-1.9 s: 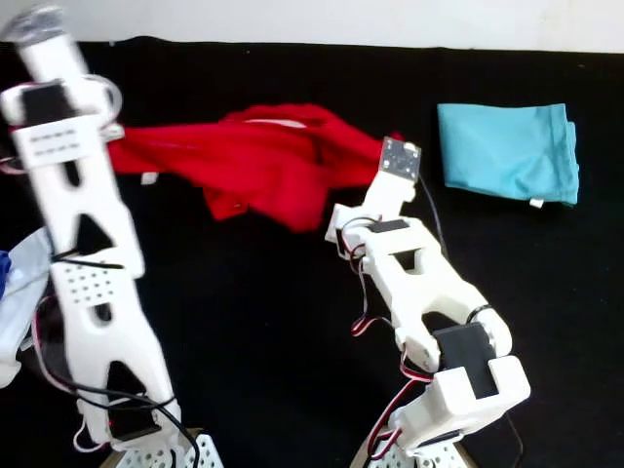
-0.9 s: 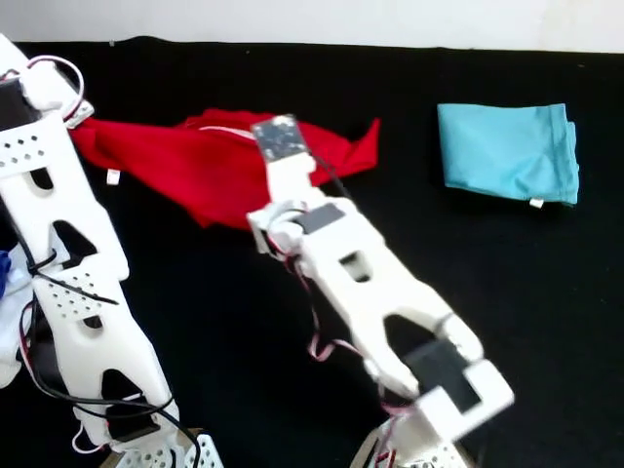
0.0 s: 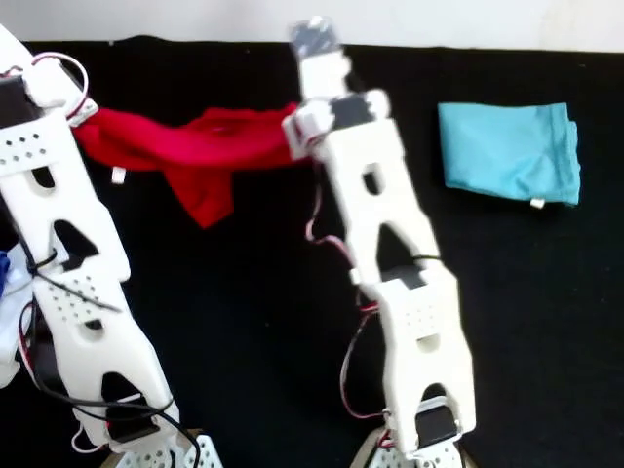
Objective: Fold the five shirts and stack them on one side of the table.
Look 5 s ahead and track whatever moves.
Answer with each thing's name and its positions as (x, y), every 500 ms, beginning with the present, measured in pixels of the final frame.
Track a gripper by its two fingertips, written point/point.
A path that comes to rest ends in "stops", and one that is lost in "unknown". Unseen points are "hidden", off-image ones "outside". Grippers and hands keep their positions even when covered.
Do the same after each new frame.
red T-shirt: (222, 150) (283, 140) (301, 140) (285, 158) (281, 166) (283, 166) (284, 160) (285, 156) stops
left gripper: (75, 127)/(82, 123) (121, 140)/(129, 135) (141, 160)/(149, 156) (129, 194)/(137, 190) (139, 214)/(146, 210) (149, 215)/(156, 212) stops
right gripper: (318, 122)/(311, 123) (412, 58)/(401, 59) (401, 18)/(388, 19) (356, 31)/(332, 38) (364, 98)/(332, 102) (333, 185)/(310, 190) (316, 189)/(302, 193) (321, 178)/(309, 182) (329, 172)/(318, 176) (324, 190)/(315, 194) (322, 206)/(314, 210)

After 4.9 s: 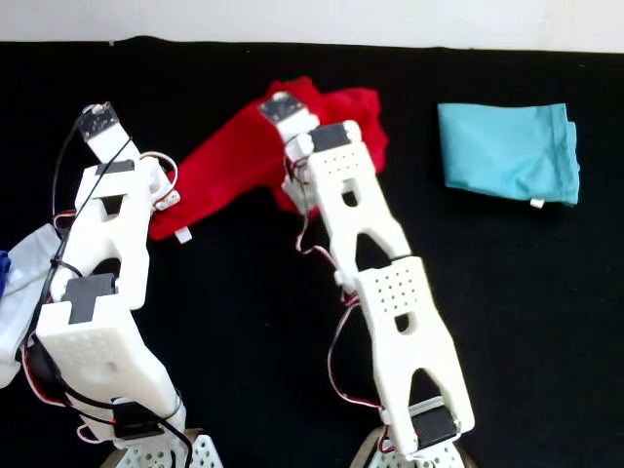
red T-shirt: (287, 152) (289, 156) (292, 160) (301, 170) (307, 179) (303, 167) (303, 162) stops
right gripper: (318, 207)/(310, 211) (336, 205)/(328, 209) (354, 203)/(347, 207) (365, 235)/(357, 239) (361, 242)/(353, 246) (351, 190)/(343, 194) (353, 176)/(344, 180) (357, 175)/(348, 178) (358, 184)/(347, 188) (358, 194)/(347, 198) (359, 206)/(347, 210)

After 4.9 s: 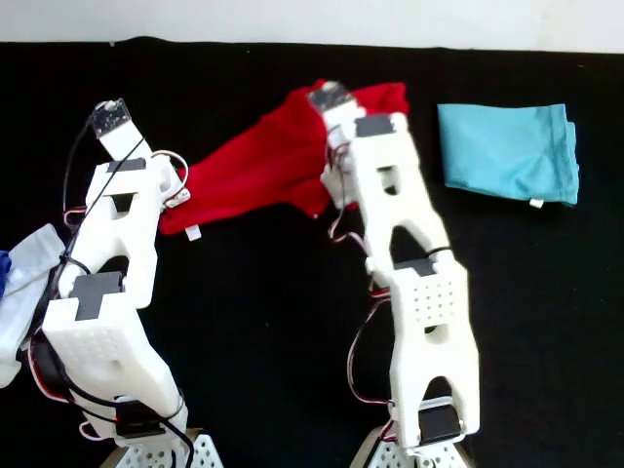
red T-shirt: (303, 157) (307, 168) (310, 178) (314, 189) (314, 188) (311, 179) (315, 162) (321, 142) (317, 160) (317, 193) (311, 220)
left gripper: (161, 212)/(168, 209) (161, 212)/(168, 209) (161, 212)/(168, 209) (161, 212)/(168, 209) (161, 212)/(168, 209) (161, 212)/(168, 209) (150, 194)/(157, 191) (135, 171)/(143, 168) (128, 169)/(136, 166) (135, 187)/(144, 185) (177, 219)/(202, 219)
right gripper: (359, 202)/(346, 206) (361, 223)/(349, 228) (363, 245)/(353, 249) (366, 266)/(356, 271) (362, 269)/(353, 273) (378, 230)/(370, 234) (404, 181)/(396, 185) (430, 133)/(423, 136) (446, 113)/(437, 115) (448, 111)/(438, 113) (430, 158)/(422, 160)

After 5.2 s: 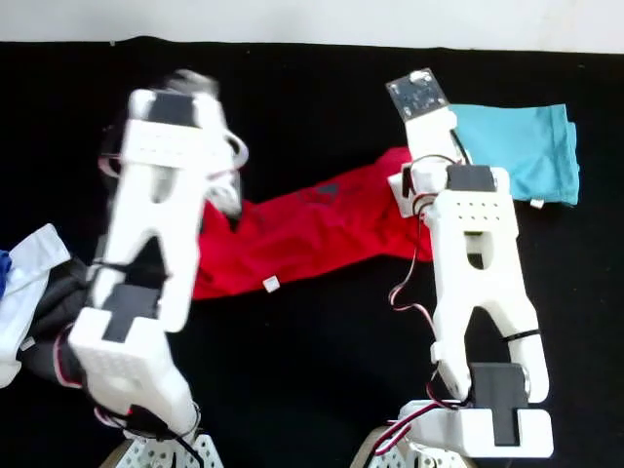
red T-shirt: (307, 229) (310, 228) (311, 227) (312, 226) (316, 209) (317, 167) (319, 158) (324, 194) (305, 197) (304, 210) (310, 228)
left gripper: (199, 229)/(234, 231) (180, 265)/(229, 276) (187, 270)/(222, 277) (194, 274)/(214, 278) (179, 243)/(189, 244) (108, 176)/(118, 174) (39, 159)/(54, 156) (68, 171)/(83, 167) (124, 139)/(133, 136) (155, 153)/(162, 152) (169, 201)/(177, 202)
right gripper: (421, 183)/(413, 185) (440, 182)/(432, 184) (440, 183)/(433, 185) (441, 183)/(433, 185) (456, 151)/(447, 152) (499, 81)/(485, 81) (565, 57)/(538, 59) (544, 70)/(516, 74) (442, 74)/(431, 75) (411, 120)/(402, 121) (416, 177)/(409, 179)

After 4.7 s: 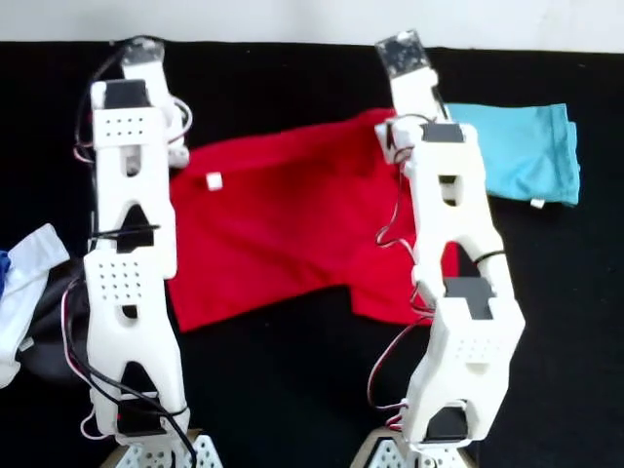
red T-shirt: (308, 222) (312, 232) (316, 241) (317, 247) (315, 248) (313, 245) (306, 233) (297, 226) stops
left gripper: (167, 175)/(175, 175) (170, 218)/(179, 219) (173, 260)/(184, 263) (170, 276)/(192, 280) (160, 252)/(200, 260) (166, 233)/(190, 239) (170, 215)/(182, 217) (146, 190)/(159, 192) (138, 232)/(154, 237) (147, 263)/(162, 266) (170, 216)/(194, 216)
right gripper: (404, 149)/(396, 151) (425, 196)/(417, 198) (446, 242)/(439, 246) (461, 255)/(450, 260) (455, 219)/(437, 226) (411, 195)/(392, 200) (415, 173)/(401, 178) (431, 151)/(415, 156) (423, 156)/(404, 161) (401, 218)/(380, 224) (397, 277)/(381, 285)

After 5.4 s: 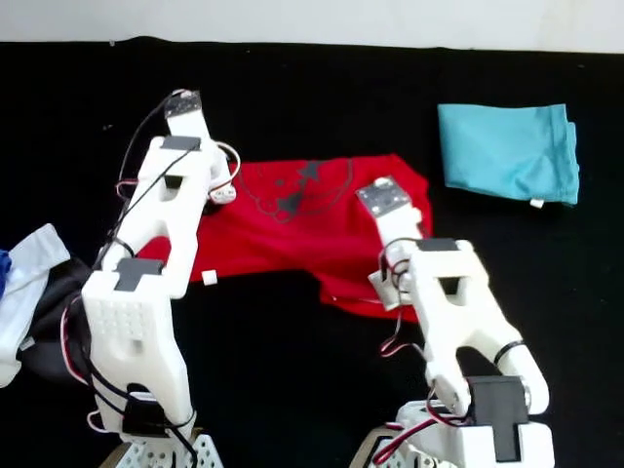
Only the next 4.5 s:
red T-shirt: (297, 226) (299, 226) (300, 225) (303, 215) (303, 213) (303, 213) (303, 213) (303, 212) (301, 208) (294, 199)
right gripper: (408, 288)/(394, 293) (430, 275)/(417, 281) (413, 210)/(398, 216) (434, 176)/(421, 181) (426, 166)/(410, 172) (372, 253)/(354, 255) (364, 287)/(345, 289) (370, 276)/(359, 279) (376, 247)/(368, 250) (383, 194)/(375, 198)

